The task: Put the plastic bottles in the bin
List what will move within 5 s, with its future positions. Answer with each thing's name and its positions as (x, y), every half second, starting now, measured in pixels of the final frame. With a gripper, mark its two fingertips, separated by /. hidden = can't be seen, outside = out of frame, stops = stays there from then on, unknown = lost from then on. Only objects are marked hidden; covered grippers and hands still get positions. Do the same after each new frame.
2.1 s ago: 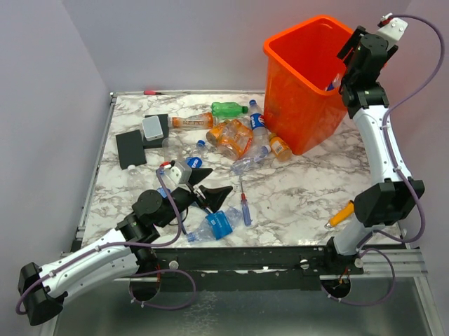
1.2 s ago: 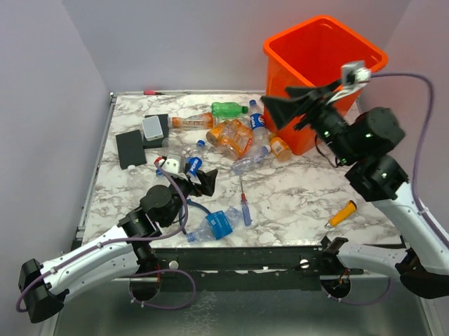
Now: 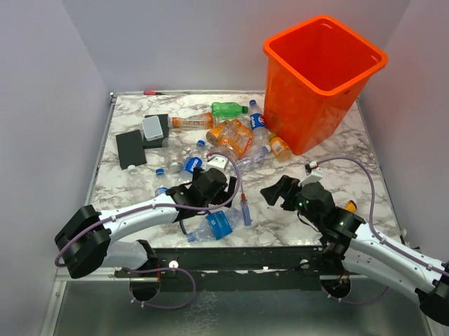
large clear bottle with light blue label: (216, 225) (217, 226) (219, 227) (225, 207) (232, 184) (223, 183) (222, 183) (222, 183) (222, 183) (223, 180) (227, 173)
blue and red screwdriver: (244, 202) (245, 202) (247, 202) (252, 201) (257, 201) stops
robot's left gripper: (209, 187)/(232, 194) (209, 205)/(231, 215) (216, 212)/(235, 228) (223, 206)/(237, 217) (225, 178)/(233, 180) (212, 180)/(234, 183) (207, 185)/(230, 184) (202, 195)/(219, 185) (210, 188)/(218, 182) (213, 170)/(214, 169) (209, 162)/(209, 162)
robot's right gripper: (262, 189)/(281, 193) (263, 196)/(282, 199) (263, 197)/(282, 200) (265, 198)/(284, 201) (262, 198)/(279, 198) (259, 195)/(275, 194) (259, 195)/(276, 194) (260, 194)/(277, 194) (261, 195)/(278, 194) (255, 193)/(271, 189) (241, 195)/(253, 189)

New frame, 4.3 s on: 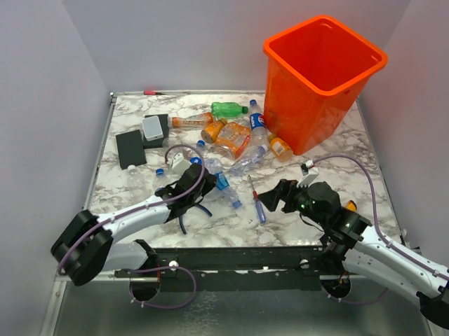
large clear bottle with light blue label: (221, 182) (226, 175) (230, 169) (234, 165) (237, 165) (239, 168) (235, 178) (224, 172) (224, 173) (223, 174) (236, 181)
robot's left gripper: (213, 178)/(215, 176) (209, 162)/(209, 162) (217, 162)/(217, 162) (220, 163)/(220, 162) (221, 163)/(222, 162) (188, 138)/(212, 149) (199, 152)/(211, 179) (224, 179)/(223, 203) (223, 183)/(223, 183) (224, 182)/(224, 182) (251, 189)/(251, 189)
robot's right gripper: (259, 195)/(276, 193) (245, 193)/(259, 188) (240, 192)/(250, 186) (239, 197)/(250, 187) (243, 196)/(245, 194) (251, 200)/(255, 197) (250, 211)/(254, 210) (236, 201)/(241, 199) (238, 202)/(242, 200) (242, 184)/(255, 176) (262, 161)/(275, 147)

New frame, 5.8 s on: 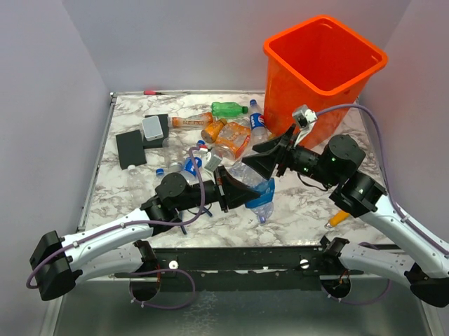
large clear bottle with light blue label: (257, 191) (257, 188) (288, 135) (326, 70) (330, 63) (315, 89) stops
Pepsi bottle with blue cap: (192, 165) (192, 165) (192, 165) (192, 165) (192, 165) (192, 165) (192, 165) (192, 165) (192, 165) (194, 160) (202, 152)
robot's left gripper: (260, 193)/(260, 193) (257, 190)/(260, 196) (201, 149)/(223, 164) (165, 159)/(192, 164) (167, 160)/(194, 164) (175, 162)/(202, 167) (184, 162)/(210, 168) (183, 158)/(206, 164) (185, 168)/(205, 176) (189, 172)/(200, 176) (198, 154)/(210, 157)
robot's right gripper: (243, 158)/(252, 147) (246, 161)/(248, 158) (311, 61)/(321, 60) outside/(377, 4) (347, 15)/(369, 28) (325, 19)/(348, 26) (271, 153)/(285, 151) (272, 179)/(284, 177) (274, 184)/(285, 182) (274, 184)/(286, 182) (276, 175)/(288, 171)

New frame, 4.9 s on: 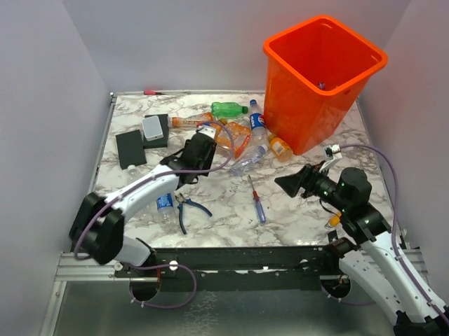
Pepsi bottle with blue cap: (197, 150) (222, 157) (230, 163) (232, 163) (233, 165) (263, 130) (309, 73) (325, 58) (322, 69) (320, 79) (320, 81)
robot's left gripper: (193, 161)/(205, 165) (217, 169)/(225, 177) (227, 174)/(232, 185) (228, 175)/(233, 186) (227, 174)/(235, 189) (210, 159)/(226, 177) (186, 153)/(209, 161) (183, 154)/(207, 161) (183, 154)/(207, 161) (185, 155)/(209, 162) (181, 155)/(206, 160)
robot's right gripper: (276, 178)/(288, 176) (266, 158)/(274, 152) (237, 145)/(246, 138) (233, 135)/(241, 129) (232, 136)/(235, 133) (251, 111)/(257, 107) (343, 21)/(355, 23) (372, 13)/(381, 18) (330, 45)/(343, 50) (328, 33)/(351, 42) (289, 104)/(304, 96)

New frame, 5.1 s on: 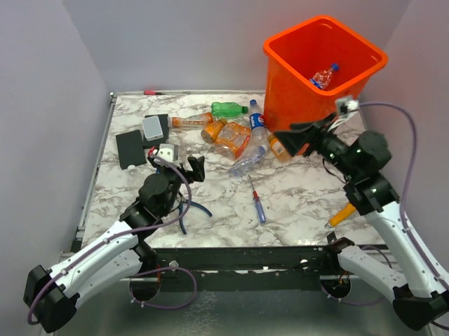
clear jar with silver lid: (177, 152) (178, 153) (178, 154) (177, 154) (181, 153) (200, 156) (211, 162) (207, 159) stops
robot's left gripper: (178, 153)/(203, 156) (161, 153)/(185, 148) (168, 151)/(190, 145) (165, 158)/(185, 152) (172, 159)/(187, 155) (211, 169)/(222, 161) (213, 168)/(220, 162) (210, 167)/(215, 160) stops
robot's right gripper: (276, 130)/(290, 123) (270, 176)/(282, 174) (270, 182)/(282, 179) (271, 184)/(283, 181) (271, 186)/(282, 183) (245, 200)/(256, 194) (223, 186)/(236, 181) (212, 181)/(225, 176) (208, 177)/(218, 172) (209, 179)/(221, 173) (209, 181)/(219, 176)

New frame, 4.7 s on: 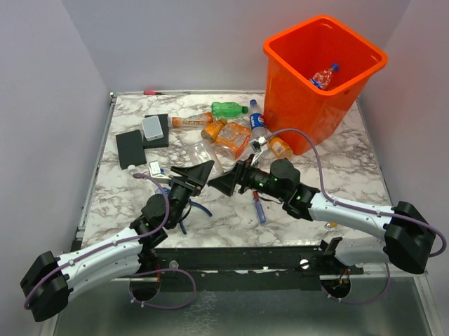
clear jar with silver lid: (206, 160) (205, 160) (208, 160) (236, 163) (239, 178) (229, 177) (225, 175) (223, 172) (235, 175) (251, 183) (260, 192)
robot's left gripper: (209, 167)/(212, 161) (209, 168)/(213, 161) (208, 168)/(213, 161) (175, 151)/(199, 157) (203, 156)/(212, 181) (220, 167)/(220, 190) (222, 169)/(221, 184) (222, 166)/(222, 180) (224, 167)/(229, 182) (246, 179)/(254, 193) (255, 190)/(259, 201)
robot's right gripper: (209, 181)/(221, 175) (207, 182)/(218, 176) (209, 182)/(215, 178) (244, 184)/(252, 177) (251, 204)/(261, 197) (237, 194)/(247, 187) (235, 194)/(245, 187) (236, 193)/(246, 185) (247, 170)/(265, 155) (255, 166)/(272, 149) (241, 168)/(255, 151)

